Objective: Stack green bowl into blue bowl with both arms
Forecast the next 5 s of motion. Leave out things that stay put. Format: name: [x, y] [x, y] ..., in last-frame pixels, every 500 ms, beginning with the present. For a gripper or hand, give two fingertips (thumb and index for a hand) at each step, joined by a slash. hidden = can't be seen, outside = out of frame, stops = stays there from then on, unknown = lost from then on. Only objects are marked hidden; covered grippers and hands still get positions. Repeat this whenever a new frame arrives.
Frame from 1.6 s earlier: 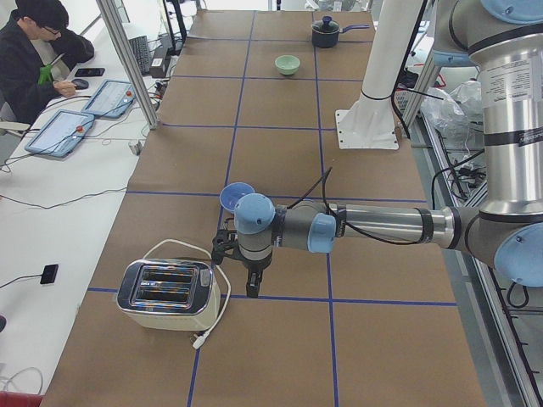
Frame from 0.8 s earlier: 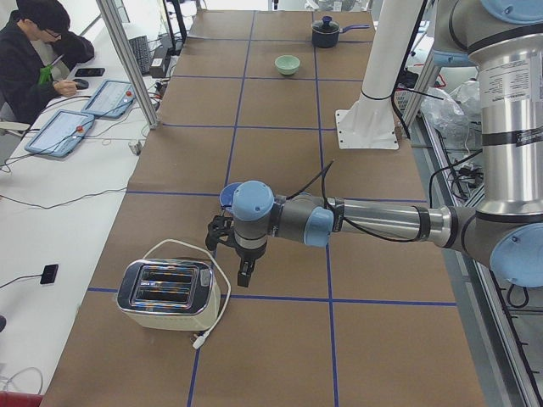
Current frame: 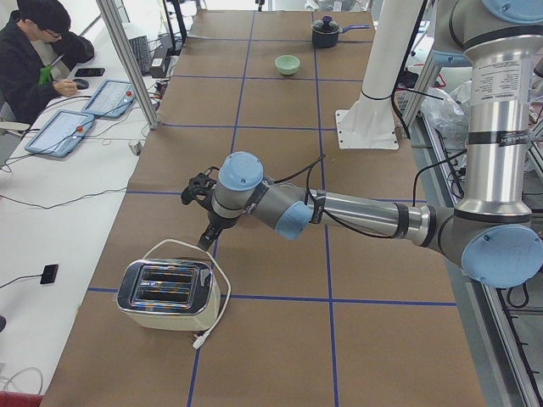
blue bowl: hidden hidden hidden [237, 194] [236, 182] [236, 170] [240, 150] [251, 134] [261, 123] [265, 120] [265, 120]
robot's left gripper: [205, 246]/[223, 223] [218, 226]/[233, 204] [229, 225]/[236, 203] [228, 220]/[235, 201] [230, 218]/[234, 206] [231, 200]/[231, 199] [237, 161]/[237, 161] [257, 135]/[257, 134] [263, 128]/[263, 127] [263, 130]/[264, 127] [260, 128]/[264, 113]
robot's right gripper: [260, 19]/[257, 12] [258, 34]/[257, 27] [259, 41]/[258, 33] stops

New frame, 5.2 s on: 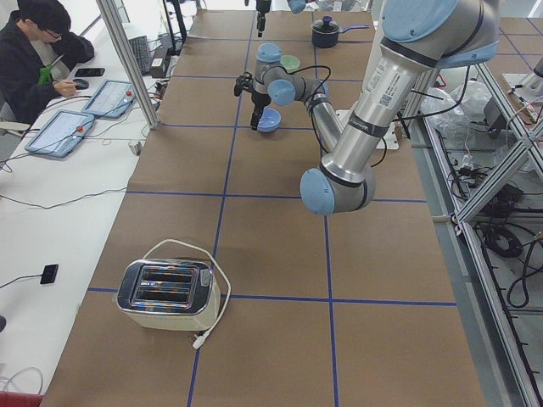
green bowl: [288, 64] [288, 64] [288, 64] [288, 64] [288, 65] [288, 65] [284, 69] [274, 81] [265, 93] [264, 106] [265, 114]
robot's left gripper: [255, 130]/[260, 116] [224, 159]/[236, 143] [203, 228]/[224, 208] [217, 291]/[239, 265] [229, 307]/[249, 278] [232, 309]/[252, 280] [248, 305]/[261, 273] [253, 306]/[264, 274] stops
robot's right gripper: [261, 42]/[260, 35] [279, 47]/[276, 40] [288, 54]/[286, 47] [293, 57]/[291, 50] [289, 66]/[286, 59] [287, 65]/[286, 64] [286, 63]/[286, 62] [272, 60]/[272, 60] [266, 81]/[266, 81] [268, 102]/[268, 102] [271, 109]/[272, 108]

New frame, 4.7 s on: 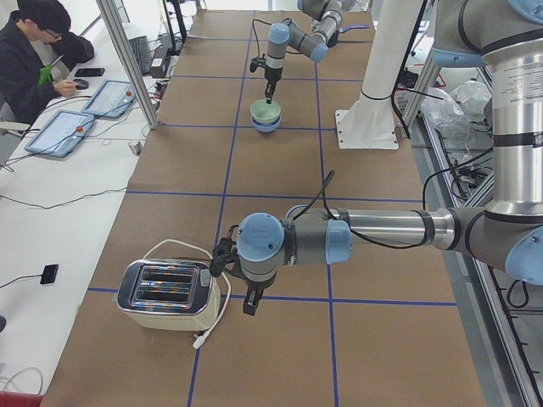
robot's left gripper: [253, 306]/[264, 273] [253, 305]/[264, 273] [253, 305]/[264, 273] [253, 305]/[264, 273] [253, 306]/[264, 274] [254, 305]/[263, 273] [248, 299]/[256, 267] [246, 296]/[254, 264] [247, 298]/[256, 268] [250, 302]/[258, 272] [251, 301]/[259, 271]
robot's right gripper: [270, 106]/[270, 105] [271, 109]/[272, 109] [269, 111]/[269, 111] [268, 113]/[269, 112] [267, 113]/[269, 108] [250, 91]/[254, 83] [239, 59]/[240, 51] [251, 34]/[250, 27] [273, 22]/[275, 15] [275, 14]/[277, 6] [277, 13]/[277, 5]

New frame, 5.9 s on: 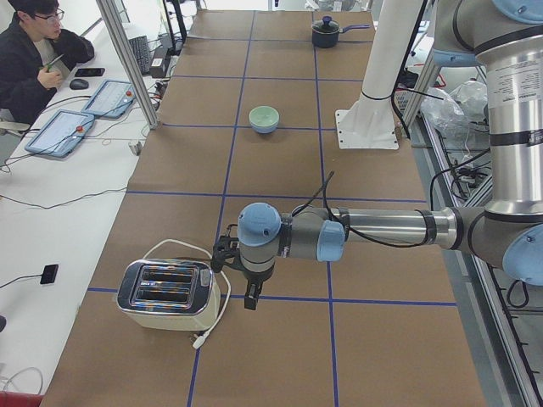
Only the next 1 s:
green-handled reacher tool: [61, 56] [57, 43] [53, 32]
hand on the left: [48, 67]/[60, 73] [50, 63]/[59, 65] [51, 59]/[58, 58]

